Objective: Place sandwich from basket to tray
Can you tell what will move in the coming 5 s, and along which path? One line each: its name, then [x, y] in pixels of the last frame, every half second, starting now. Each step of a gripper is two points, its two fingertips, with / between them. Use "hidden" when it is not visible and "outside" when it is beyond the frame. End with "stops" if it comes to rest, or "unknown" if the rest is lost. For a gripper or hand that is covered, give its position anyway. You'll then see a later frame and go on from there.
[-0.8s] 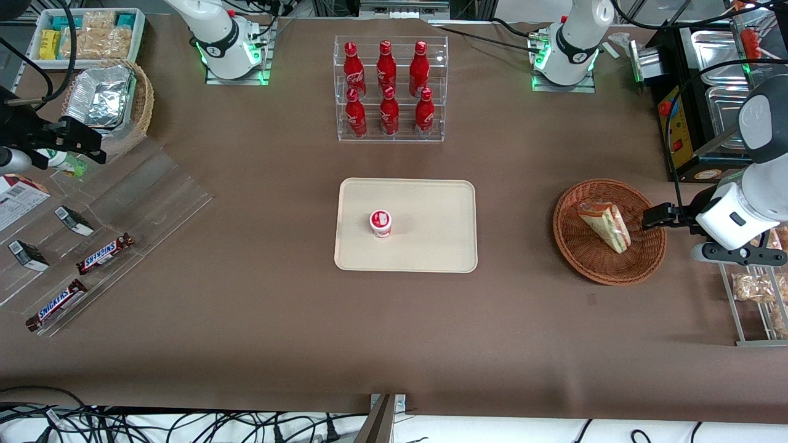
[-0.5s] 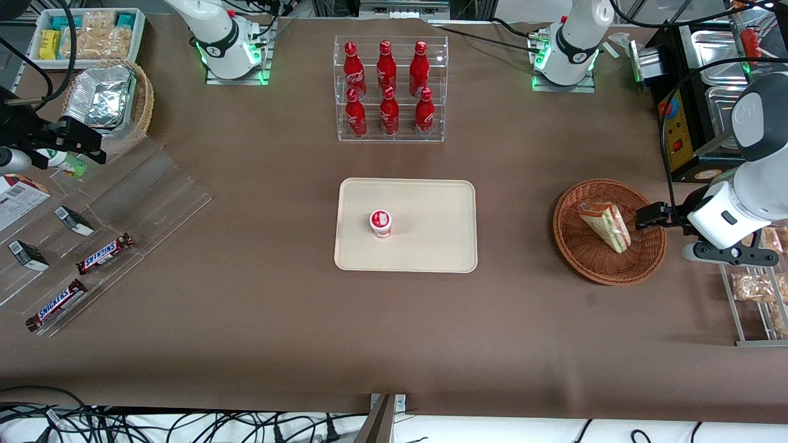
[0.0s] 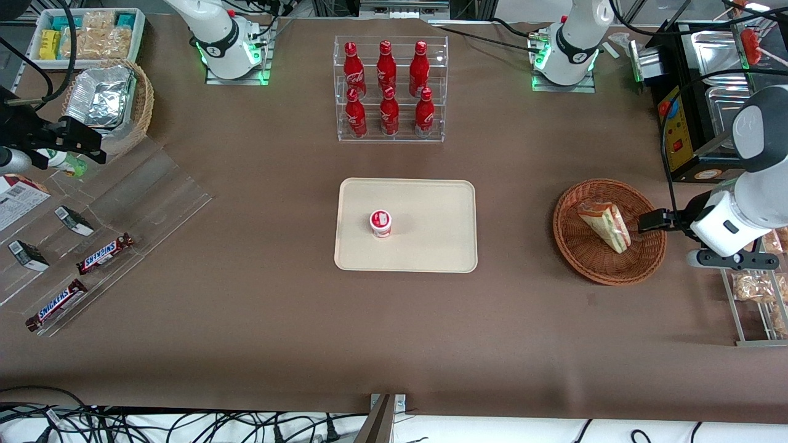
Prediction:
wrapped triangular sandwich: [606, 226] [606, 226] [606, 226] [606, 226] [606, 226] [606, 226] [609, 226] [603, 226] [567, 226] [508, 222] [468, 221]
gripper: [641, 230]/[684, 232] [627, 250]/[663, 238] [614, 258]/[645, 242] [604, 245]/[632, 227] [592, 232]/[618, 214] [594, 227]/[614, 213] [602, 223]/[614, 216] [609, 216]/[625, 210] [556, 206]/[574, 205] [490, 198]/[506, 199] [456, 205]/[471, 206]

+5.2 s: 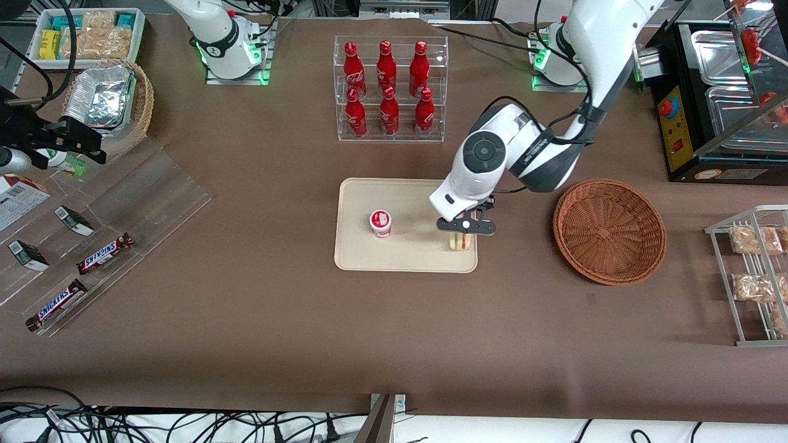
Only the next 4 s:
wrapped triangular sandwich: [461, 224] [453, 222] [445, 221] stops
gripper: [451, 210]/[466, 212] [443, 212]/[458, 212] [436, 209]/[450, 210] [434, 209]/[449, 209] [429, 213]/[461, 214] [453, 225]/[490, 222] [487, 222]/[529, 216] [501, 227]/[544, 220] [549, 242]/[592, 238]

